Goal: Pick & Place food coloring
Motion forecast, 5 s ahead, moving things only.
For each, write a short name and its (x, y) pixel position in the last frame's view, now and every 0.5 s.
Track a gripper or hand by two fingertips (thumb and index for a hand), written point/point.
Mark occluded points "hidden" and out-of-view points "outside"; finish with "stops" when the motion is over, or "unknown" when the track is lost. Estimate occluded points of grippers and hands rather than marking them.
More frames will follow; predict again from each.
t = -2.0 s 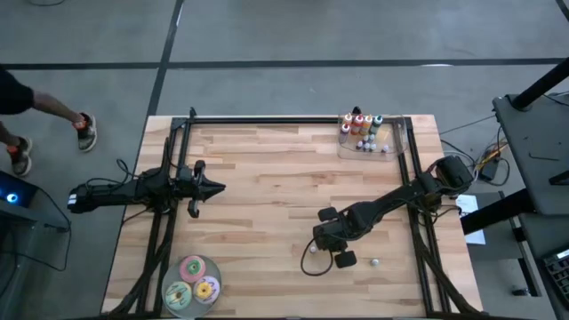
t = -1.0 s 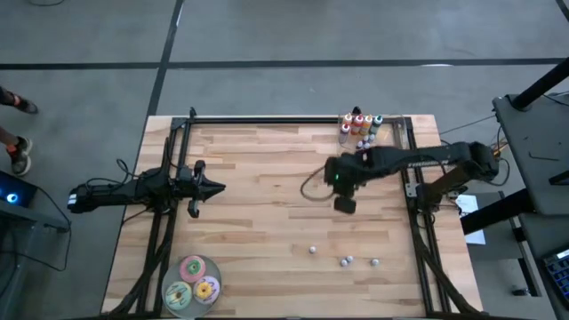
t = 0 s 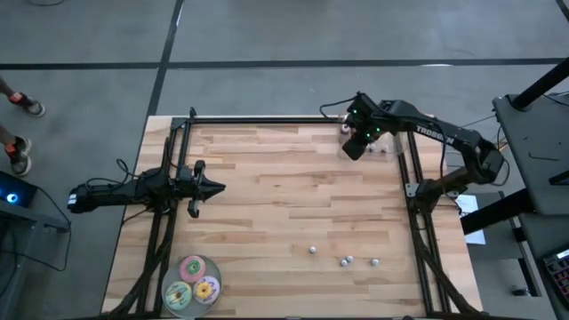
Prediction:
right gripper: (359, 132)/(357, 136) (361, 133)/(358, 137) (362, 134)/(359, 139) (362, 138)/(359, 142) (362, 140)/(359, 145) (362, 141)/(359, 146) (363, 140)/(359, 147) (364, 140)/(358, 148) (364, 137)/(359, 145) (362, 136)/(357, 144) (356, 143)/(352, 152)

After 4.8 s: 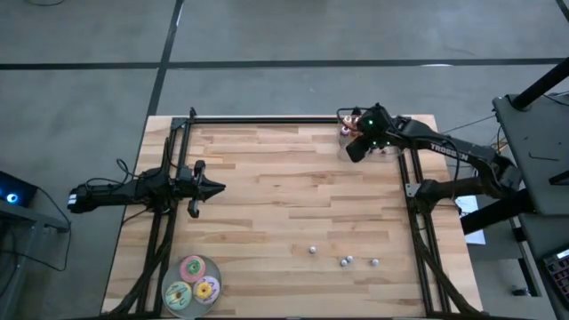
right gripper: (361, 135)/(356, 144) (349, 155)/(345, 164) (338, 174)/(335, 183) (330, 199)/(330, 209) (325, 223)/(326, 234) (314, 229)/(317, 241) (310, 234)/(313, 246) (310, 236)/(314, 248) (309, 239)/(313, 250) stops

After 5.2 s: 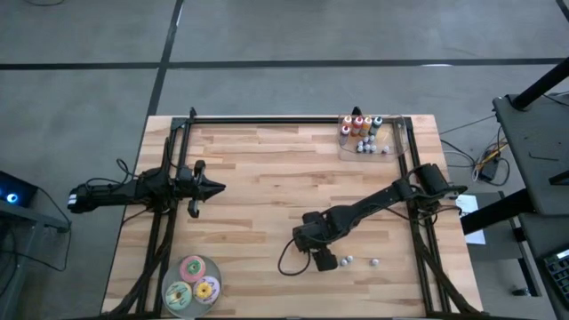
right gripper: (310, 244)/(315, 254) (310, 245)/(315, 254) (311, 247)/(314, 253) (312, 245)/(315, 250) (315, 225)/(317, 230) (321, 188)/(321, 194) (335, 151)/(334, 157) (352, 134)/(349, 138) (365, 128)/(362, 132) (375, 131)/(371, 135) (381, 133)/(377, 137)

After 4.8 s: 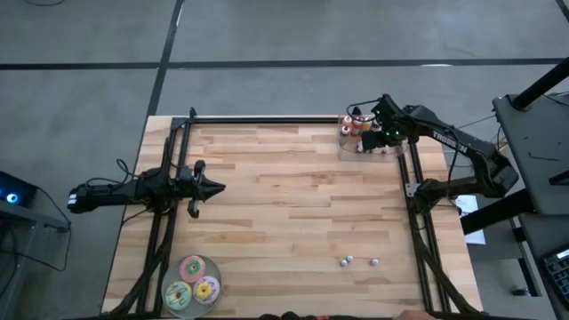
right gripper: (380, 133)/(377, 137) (381, 132)/(378, 136) (382, 132)/(379, 135) (384, 133)/(381, 137) (390, 135)/(386, 139) (392, 136)/(389, 140) (391, 139)/(388, 142) stops

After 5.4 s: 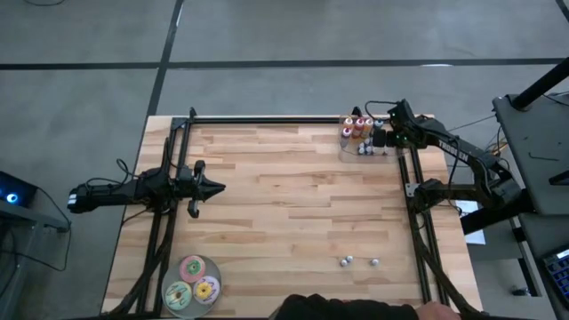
right gripper: (390, 139)/(387, 142) (390, 139)/(386, 143) (390, 139)/(386, 143) (389, 140)/(386, 143) (389, 140)/(386, 144) (389, 140)/(386, 144) (389, 140)/(386, 143) (389, 136)/(386, 140) (386, 130)/(382, 134) (378, 115)/(374, 119) (380, 104)/(376, 107)
human hand: outside outside (436, 318)/(455, 318) (434, 318)/(454, 318) (432, 318)/(452, 318) (432, 318)/(452, 318) (434, 318)/(453, 318) outside outside (437, 313)/(432, 298) (439, 300)/(439, 286)

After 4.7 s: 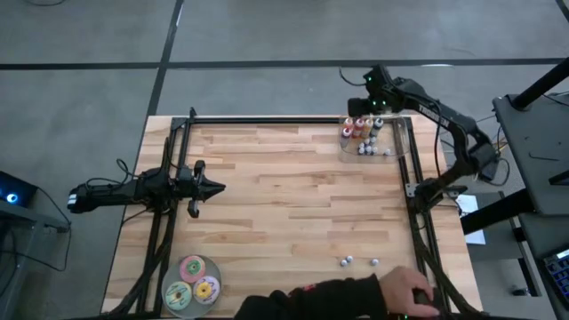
right gripper: (374, 108)/(371, 111) (383, 101)/(380, 105) (389, 101)/(386, 105) (388, 102)/(384, 106) (374, 104)/(371, 108) (376, 119)/(373, 123) (370, 129)/(367, 133) (365, 137)/(361, 140) stops
human hand: (437, 313)/(432, 298) (440, 291)/(444, 277) (442, 279)/(449, 267) (438, 278)/(446, 265) (420, 293)/(421, 278) (412, 318)/(433, 317) (402, 318)/(421, 318) (393, 318)/(411, 318) (387, 318)/(406, 317) (396, 318)/(405, 313) (401, 318)/(404, 312)

